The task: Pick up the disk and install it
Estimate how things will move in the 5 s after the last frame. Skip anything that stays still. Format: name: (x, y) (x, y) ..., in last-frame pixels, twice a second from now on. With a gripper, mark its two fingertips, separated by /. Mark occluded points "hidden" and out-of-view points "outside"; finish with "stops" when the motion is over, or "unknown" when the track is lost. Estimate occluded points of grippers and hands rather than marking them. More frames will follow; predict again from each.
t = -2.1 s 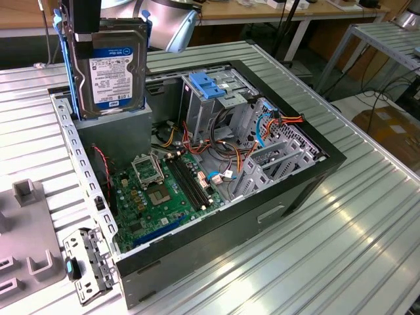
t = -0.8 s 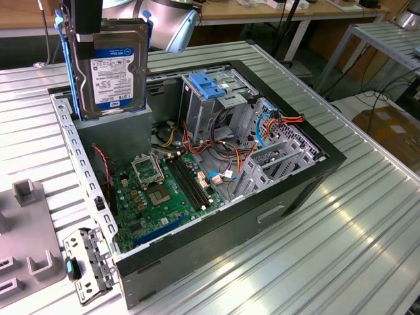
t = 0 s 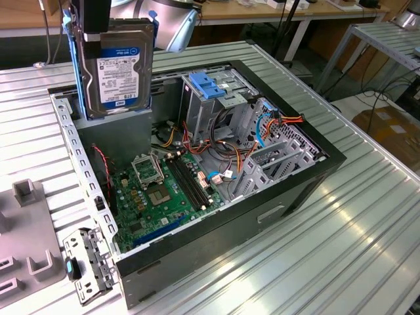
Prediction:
hard disk in blue caddy: (114, 69) (116, 70) (119, 73) (123, 76) (126, 77) (133, 78) (140, 78) (146, 79) (150, 82) (154, 87) (159, 93)
gripper: (88, 46)/(94, 57) (91, 47)/(97, 58) (94, 51)/(100, 62) (96, 54)/(102, 65) (100, 55)/(106, 66) (103, 56)/(110, 67) (115, 55)/(122, 66) (121, 56)/(128, 67) (124, 60)/(132, 71) (128, 65)/(135, 76) (134, 72)/(142, 84)

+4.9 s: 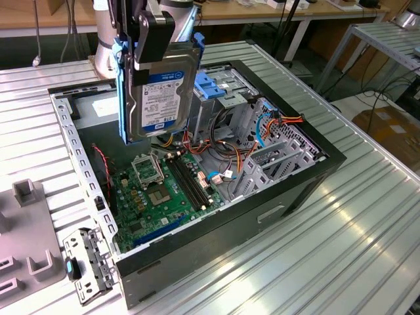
hard disk in blue caddy: (158, 92) (164, 99) (174, 102) (187, 102) (199, 100) (211, 98) (222, 96) (227, 101) (233, 107) (240, 114) (246, 115)
gripper: (132, 70)/(140, 82) (138, 77)/(146, 90) (147, 84)/(156, 97) (166, 81)/(175, 93) (180, 78)/(189, 90) (193, 76)/(203, 87) (204, 74)/(214, 85) (209, 79)/(219, 90) (216, 85)/(226, 97) (222, 92)/(233, 104) (231, 94)/(243, 106)

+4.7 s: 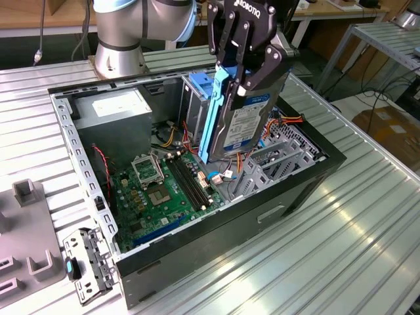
hard disk in blue caddy: (241, 116) (249, 115) (258, 114) (266, 112) (272, 112) (277, 114) (282, 116) (286, 117) (288, 119) stops
gripper: (224, 94)/(236, 106) (234, 94)/(246, 105) (243, 92)/(254, 104) (253, 90)/(265, 101) (261, 89)/(272, 100) (268, 88)/(280, 99) (274, 92)/(286, 103) (280, 96)/(292, 107) (281, 97)/(293, 108) stops

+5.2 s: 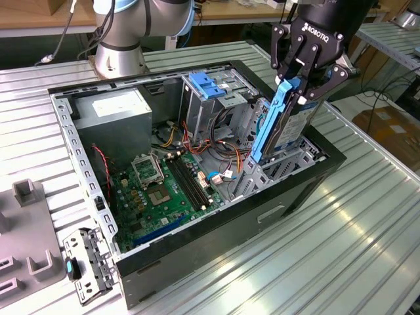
hard disk in blue caddy: (287, 122) (287, 123) (287, 125) (286, 126) (285, 129) (284, 131) (283, 134) (283, 136) (282, 139) (280, 141) (279, 143)
gripper: (280, 101)/(292, 111) (280, 102)/(292, 112) (280, 103)/(292, 114) (279, 105)/(291, 116) (279, 107)/(290, 118) (278, 110)/(289, 121) (277, 114)/(288, 124) (276, 116)/(287, 127) (275, 119)/(286, 130) (275, 122)/(285, 132) (274, 124)/(285, 135)

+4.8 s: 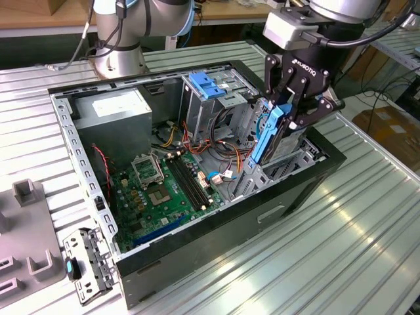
hard disk in blue caddy: (280, 142) (278, 144) (277, 146) (277, 148) (276, 148) (272, 160) (269, 167) (267, 171) stops
gripper: (274, 123)/(285, 134) (273, 126)/(284, 137) (272, 129)/(283, 139) (271, 131)/(282, 142) (271, 131)/(282, 142) (271, 131)/(282, 142) (270, 130)/(283, 143) (270, 132)/(281, 144) (272, 142)/(273, 144) stops

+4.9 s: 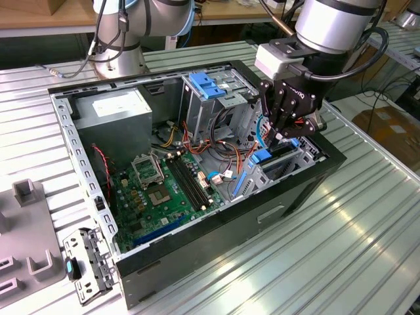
gripper: (272, 144)/(272, 144) (272, 144)/(272, 144) (273, 143)/(273, 144) (278, 141)/(279, 141) (287, 138)/(287, 138) (291, 135)/(291, 136) (294, 132)/(294, 132) (297, 130)/(297, 131) (301, 128)/(301, 128) (303, 125)/(303, 125) (304, 125)/(304, 125)

